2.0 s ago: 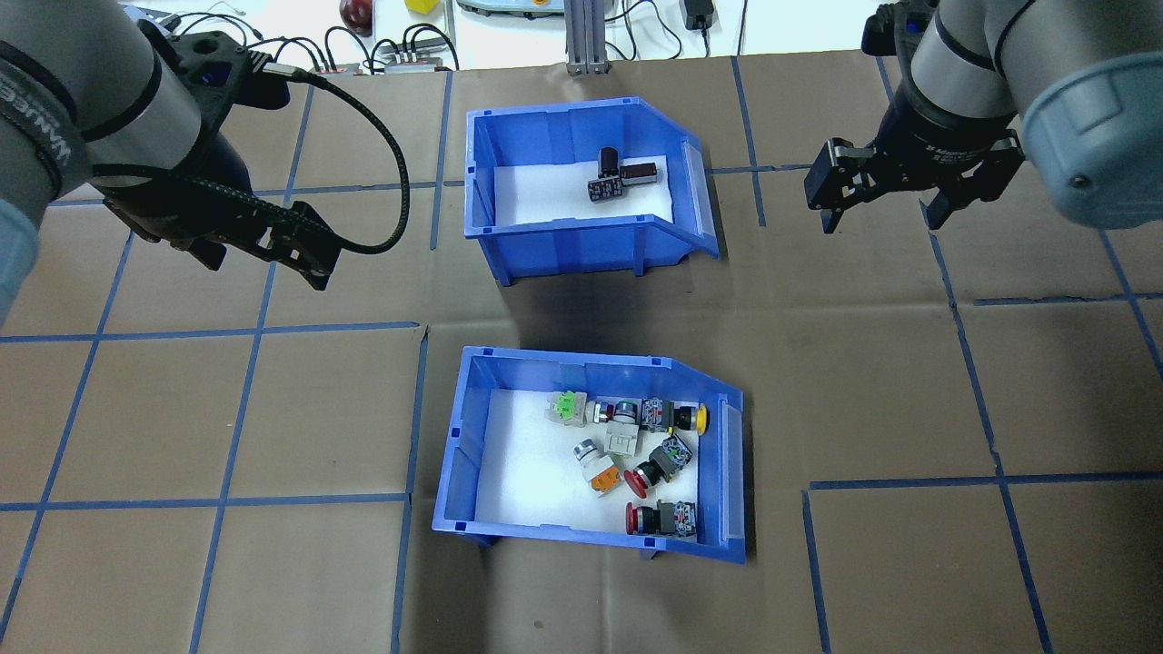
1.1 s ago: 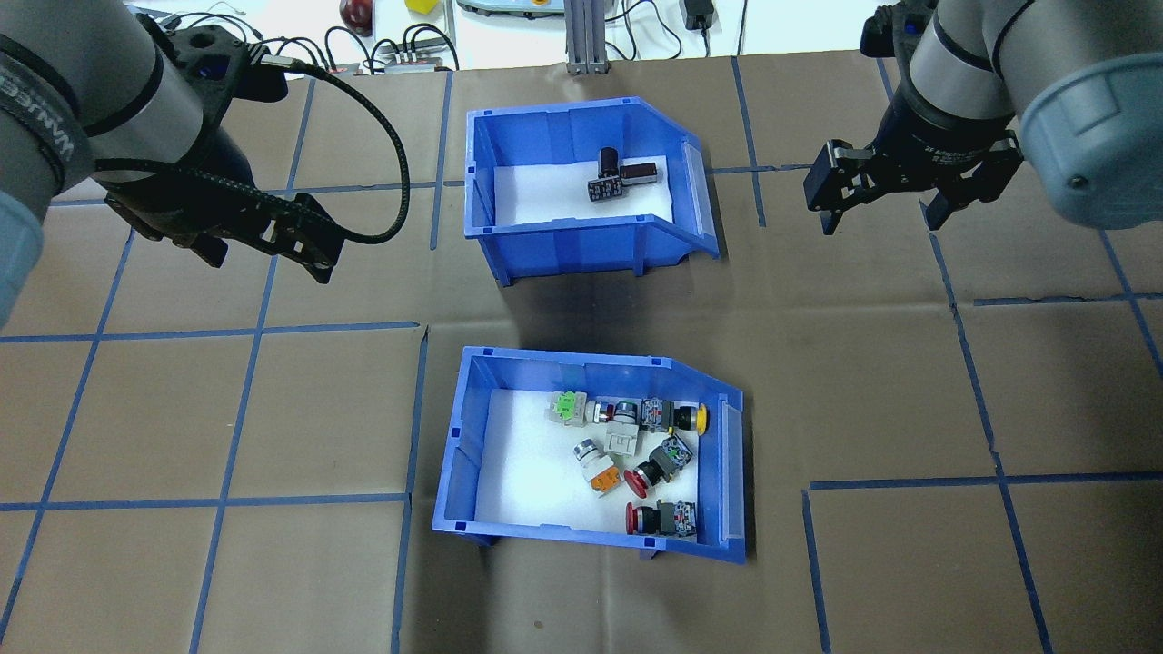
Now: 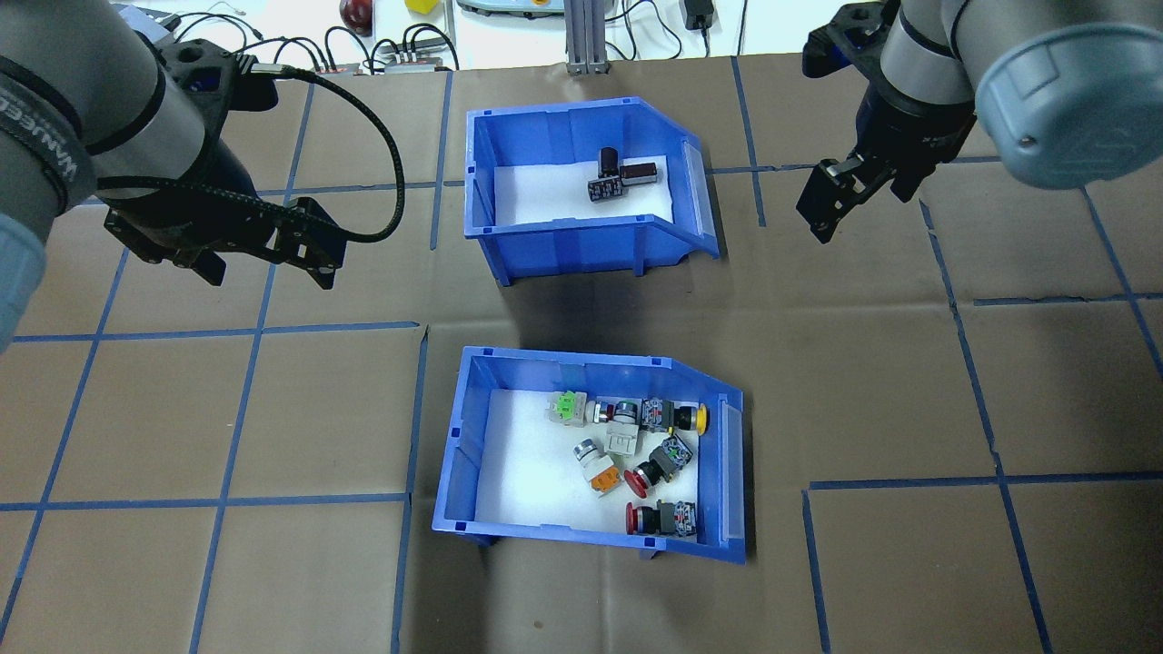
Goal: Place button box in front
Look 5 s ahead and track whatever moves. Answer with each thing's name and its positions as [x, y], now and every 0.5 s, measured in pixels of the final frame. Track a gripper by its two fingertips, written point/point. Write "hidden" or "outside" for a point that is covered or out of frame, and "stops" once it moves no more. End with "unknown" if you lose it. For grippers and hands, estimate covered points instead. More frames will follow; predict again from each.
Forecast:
blue bin of push buttons: [591, 452] [591, 452] [591, 452] [591, 452] [591, 452] [591, 452] [591, 452] [591, 452] [595, 433] [580, 374] [543, 259]
blue bin of black capacitors: [589, 191] [589, 191] [589, 191] [589, 191] [589, 191] [589, 191] [590, 189] [612, 152] [699, 107] [826, 87] [893, 141]
robot's left gripper: [225, 275]/[326, 279] [232, 302]/[332, 266] [284, 399]/[352, 318] [388, 523]/[414, 426] [482, 562]/[494, 471] [524, 566]/[532, 478] [541, 565]/[548, 485] [548, 558]/[551, 511] [564, 514]/[564, 514] [556, 461]/[556, 460] [512, 332]/[512, 331]
robot's right gripper: [821, 235]/[897, 198] [755, 184]/[803, 131] [635, 175]/[652, 112] [557, 216]/[563, 156] [561, 256]/[562, 199] [563, 265]/[563, 234] [563, 248]/[564, 244] [573, 212]/[573, 207] [676, 146]/[676, 141] [834, 125]/[833, 120] [905, 188]/[903, 183]

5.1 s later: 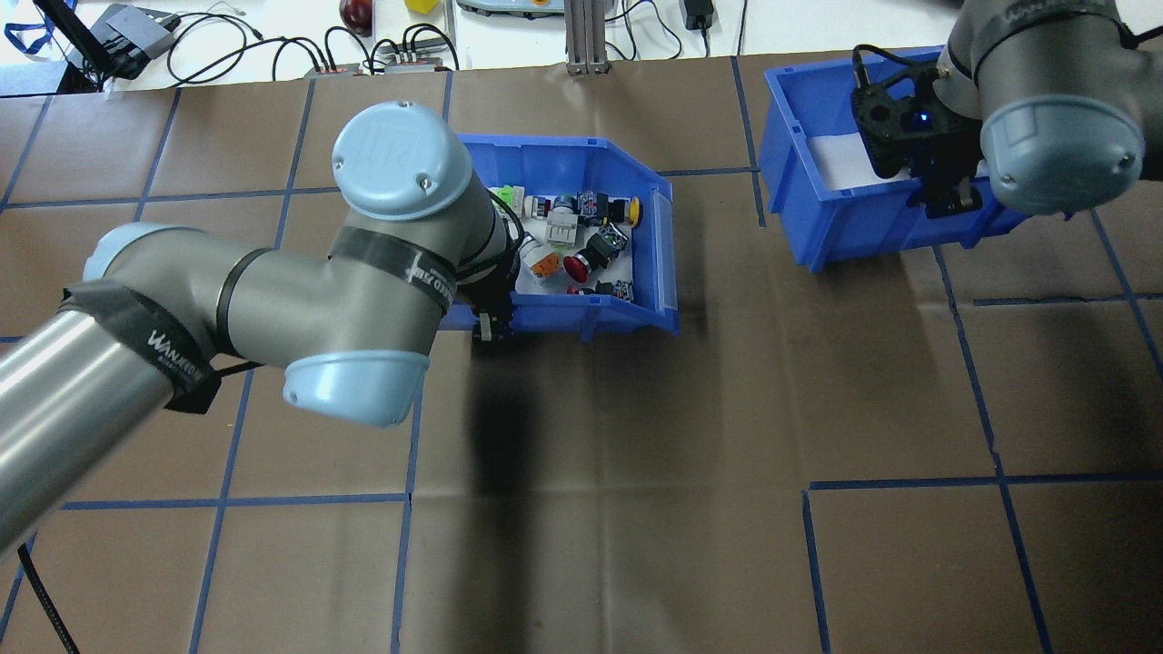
blue bin of push buttons: [536, 234] [565, 164] [609, 162] [615, 175] [611, 191] stops
blue bin of black capacitors: [899, 156] [930, 203] [950, 220] [950, 223] [950, 226] [946, 242] [932, 289] [888, 325] [813, 358] [758, 375] [711, 383]
robot's left gripper: [512, 308]/[512, 308] [551, 215]/[551, 215] [589, 214]/[589, 213] [596, 243]/[596, 200] [580, 254]/[578, 194] [516, 255]/[537, 190] [355, 265]/[419, 203] [273, 252]/[356, 211] [244, 231]/[336, 214] [235, 230]/[329, 218] [219, 242]/[316, 231]
robot's right gripper: [915, 204]/[913, 199] [953, 259]/[950, 254] [971, 275]/[969, 269] [969, 277]/[966, 271] [968, 277]/[966, 271] [967, 298]/[965, 292] [948, 360]/[946, 353] [894, 396]/[893, 389] [803, 435]/[803, 427] [737, 454]/[736, 446] [689, 463]/[688, 455]

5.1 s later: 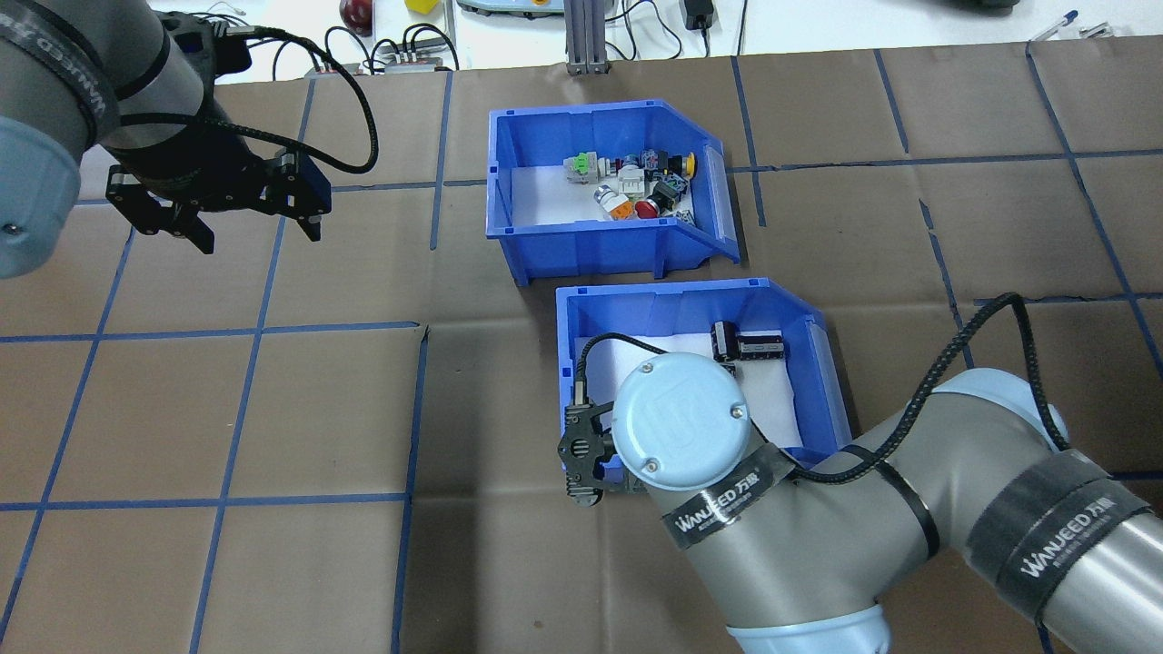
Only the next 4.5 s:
blue bin of black capacitors: [701, 385] [676, 389] [661, 403] stops
robot's left gripper: [217, 244]/[314, 233] [224, 247]/[322, 236] [234, 248]/[333, 240] [236, 250]/[335, 242] [237, 253]/[336, 245] [238, 255]/[334, 243] [233, 264]/[332, 249] [222, 268]/[326, 254] [225, 275]/[328, 260] [233, 274]/[334, 259]
robot's right gripper: [682, 464]/[681, 456] [649, 474]/[647, 455] [640, 510]/[635, 427] [655, 497]/[651, 409] [725, 420]/[741, 332] [806, 304]/[862, 232] [811, 239]/[901, 210] [802, 210]/[899, 204] [807, 214]/[905, 211] [818, 214]/[916, 212]

